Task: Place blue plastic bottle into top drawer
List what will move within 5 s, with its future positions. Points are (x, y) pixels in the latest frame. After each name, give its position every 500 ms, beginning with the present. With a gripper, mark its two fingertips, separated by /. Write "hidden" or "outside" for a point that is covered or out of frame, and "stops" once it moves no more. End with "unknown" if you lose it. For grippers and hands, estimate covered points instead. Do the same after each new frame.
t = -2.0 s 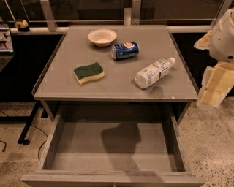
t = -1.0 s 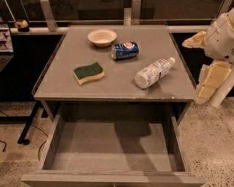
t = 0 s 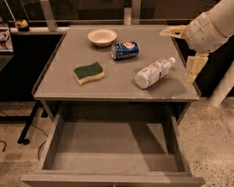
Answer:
robot gripper: (160, 34)/(186, 86) (144, 35)/(173, 82) (134, 38)/(166, 81) (138, 47)/(170, 88) (141, 57)/(172, 96) (140, 57)/(170, 95) (135, 56)/(162, 94) (137, 65)/(154, 88) (139, 69)/(150, 86) stops

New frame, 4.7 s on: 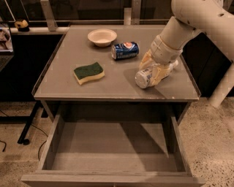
clear plastic bottle with blue and white label: (155, 74) (157, 74) (161, 75) (164, 83) (168, 93) (170, 100) (160, 106) (143, 117) (129, 127) (117, 134) (109, 133)
robot gripper: (139, 70)/(149, 86) (141, 68)/(151, 87) (143, 69)/(152, 90) (147, 75)/(154, 99) (152, 82)/(156, 110) (156, 87)/(158, 117) (146, 93)/(148, 123) (129, 104)/(132, 134) (116, 116)/(119, 145) (106, 124)/(109, 151) (96, 125)/(100, 150)

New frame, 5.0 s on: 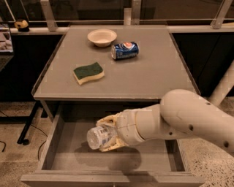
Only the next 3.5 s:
clear plastic bottle with blue and white label: (109, 133) (110, 135) (111, 137) (113, 140) (115, 143) stops
robot gripper: (96, 125)/(100, 150) (98, 127)/(102, 151) (99, 130)/(105, 153) (101, 132)/(107, 155) (104, 136)/(109, 159) (105, 139)/(110, 161) (105, 138)/(110, 161) (105, 136)/(110, 159)

